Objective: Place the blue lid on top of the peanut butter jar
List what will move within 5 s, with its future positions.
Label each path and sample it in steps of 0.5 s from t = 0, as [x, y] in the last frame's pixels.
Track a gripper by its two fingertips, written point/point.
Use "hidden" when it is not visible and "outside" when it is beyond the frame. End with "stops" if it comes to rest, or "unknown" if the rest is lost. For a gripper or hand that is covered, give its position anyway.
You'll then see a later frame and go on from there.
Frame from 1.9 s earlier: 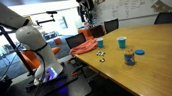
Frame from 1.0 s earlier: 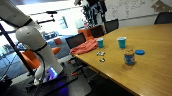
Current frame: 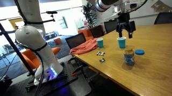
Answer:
blue lid: [139, 52] [139, 52] [139, 52] [139, 52] [139, 52] [139, 52] [139, 52] [139, 52] [139, 52] [139, 52] [140, 48]
gripper: [131, 38]/[121, 37] [134, 39]/[125, 38] [140, 43]/[131, 41] [142, 45]/[134, 42] [143, 48]/[135, 45] [144, 49]/[136, 46] [144, 50]/[136, 47] [143, 52]/[136, 48] [143, 53]/[135, 49] stops

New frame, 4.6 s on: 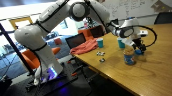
blue lid: [139, 52] [141, 47] [142, 41] [141, 37] [136, 36] [130, 36] [127, 39] [125, 45] [126, 48] [127, 49] [128, 49]
gripper: [143, 53]/[135, 49] [142, 53]/[136, 50] [145, 49]/[139, 46] [146, 35]/[138, 33] [140, 32]/[131, 31] [132, 35]/[124, 34] [132, 38]/[124, 37] [129, 46]/[122, 44] [131, 50]/[123, 48] [131, 50]/[124, 48] [133, 51]/[125, 48]

